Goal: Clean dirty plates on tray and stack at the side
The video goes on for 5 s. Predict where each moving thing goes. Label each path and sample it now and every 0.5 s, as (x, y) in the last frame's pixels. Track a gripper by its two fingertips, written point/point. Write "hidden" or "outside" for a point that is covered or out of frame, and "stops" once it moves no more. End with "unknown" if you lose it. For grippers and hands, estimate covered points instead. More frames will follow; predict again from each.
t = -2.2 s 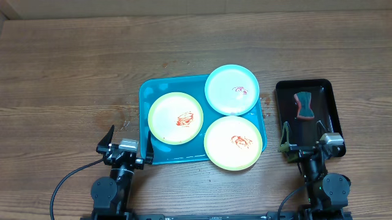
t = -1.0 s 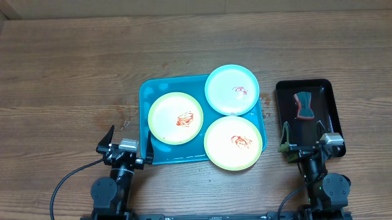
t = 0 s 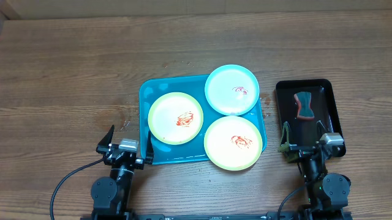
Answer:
robot's left gripper: (115, 127)/(148, 132) (115, 127)/(148, 132) (115, 127)/(148, 132) (115, 126)/(148, 132) (115, 126)/(149, 131) (110, 123)/(146, 129) (104, 95)/(143, 104) (116, 89)/(149, 95) (134, 108)/(152, 106) (145, 116)/(153, 115) (150, 116)/(156, 116)
robot's right gripper: (285, 123)/(317, 122) (286, 123)/(318, 122) (286, 123)/(318, 122) (285, 123)/(317, 122) (286, 121)/(319, 120) (289, 120)/(323, 116) (299, 101)/(338, 99) (284, 80)/(319, 83) (276, 87)/(304, 91) (284, 86)/(313, 91) (285, 86)/(312, 91)

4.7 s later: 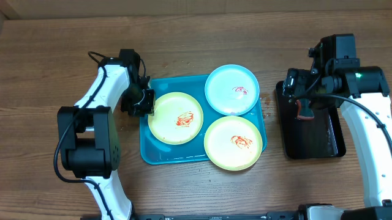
green and red sponge: (304, 106) (304, 106) (304, 106) (304, 106) (304, 106) (307, 100) (292, 99) (249, 105) (206, 112) (192, 116) (184, 121)
robot's right gripper: (284, 86)/(313, 91) (285, 85)/(312, 90) (307, 82)/(330, 90) (303, 98)/(323, 104) (301, 106)/(313, 109) (306, 111)/(306, 111) (307, 88)/(307, 88) (216, 88)/(216, 88) (199, 112)/(199, 112) (192, 114)/(192, 114) (184, 130)/(184, 130)

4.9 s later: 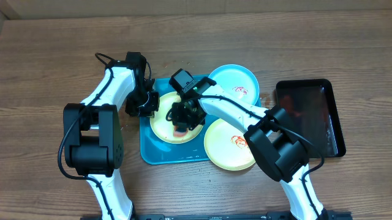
green and red sponge: (181, 123) (192, 113) (191, 108) (190, 104) (179, 115) (187, 106) (189, 113) (185, 115) (182, 110) (184, 115) (185, 110)
robot's right gripper: (181, 127)/(181, 127) (195, 112)/(195, 112) (174, 124)/(174, 124) (197, 112)/(197, 112) (177, 115)/(177, 115) (200, 113)/(200, 113) (178, 112)/(178, 112) (202, 120)/(202, 120) (177, 111)/(177, 111) (200, 122)/(200, 122) (177, 104)/(177, 104)

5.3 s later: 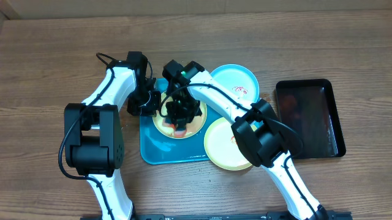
yellow plate: (179, 113) (176, 112) (162, 108) (157, 98) (167, 81) (176, 90) (169, 104) (96, 97) (94, 111) (99, 115) (101, 116)
green and red sponge: (177, 124) (208, 72) (277, 60) (321, 53) (329, 53) (329, 54) (329, 54) (328, 56) stops
robot's left gripper: (154, 115)/(154, 115) (149, 110)/(149, 110) (133, 104)/(133, 104) (136, 93)/(137, 93) (148, 82)/(148, 82) (155, 93)/(155, 93) (139, 103)/(139, 103) (71, 115)/(71, 114) (75, 131)/(76, 130) (77, 140)/(89, 124) (141, 101)/(160, 98)
robot's right gripper: (179, 126)/(179, 126) (215, 73)/(215, 73) (299, 56)/(299, 56) (329, 58)/(329, 58) (332, 58)/(332, 58) (332, 58)/(332, 58) (332, 59)/(332, 59) stops

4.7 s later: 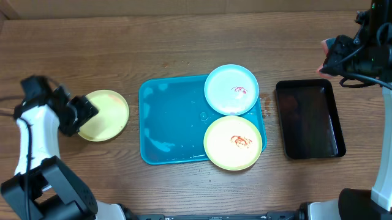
yellow plate: (233, 143) (233, 143) (233, 143) (233, 143) (231, 143) (227, 143) (202, 132) (181, 122) stops
green and red sponge: (328, 57) (328, 58) (328, 59) (328, 60) (328, 61) (327, 61) (282, 64) (233, 71) (212, 94) (199, 111) (193, 116)
robot's left gripper: (83, 123)/(99, 110) (174, 109)/(194, 112) (195, 133)/(211, 138) (200, 138)/(212, 140) (203, 142)/(209, 142) (201, 140)/(201, 140) (164, 120)/(164, 120) (156, 125)/(156, 125) (157, 126)/(157, 126) (158, 127)/(158, 127) (160, 132)/(160, 132)
robot's right gripper: (332, 62)/(332, 62) (332, 62)/(332, 62) (332, 64)/(332, 64) (332, 64)/(332, 64) (332, 65)/(332, 65) (331, 66)/(331, 66) (295, 59)/(295, 59) (227, 74)/(227, 74) (203, 99)/(203, 99) (201, 113)/(201, 113) (190, 110)/(190, 110)

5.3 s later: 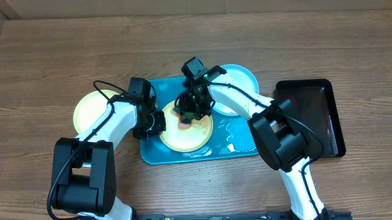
yellow plate: (186, 125) (187, 128) (183, 123) (185, 122) (179, 112) (183, 122) (184, 122) (182, 123) (177, 120) (173, 116) (175, 120)
green and red sponge: (186, 117) (205, 117) (178, 119) (196, 126) (190, 97) (189, 122) (195, 120) (188, 123) (207, 98) (240, 53) (264, 45)
robot's left gripper: (161, 133)/(161, 133) (161, 134)/(161, 134) (159, 129)/(159, 129) (160, 128)/(160, 128) (158, 127)/(158, 127) (157, 128)/(157, 128) (158, 128)/(159, 128) (157, 128)/(157, 128) (150, 130)/(151, 130) (145, 115)/(145, 115) (147, 114)/(147, 114)
robot's right gripper: (185, 119)/(185, 119) (208, 118)/(208, 118) (177, 123)/(177, 123) (199, 131)/(199, 131) (191, 97)/(191, 97) (187, 128)/(187, 128) (200, 103)/(200, 103) (187, 121)/(187, 121) (201, 111)/(201, 111) (257, 49)/(257, 49) (267, 50)/(267, 50)

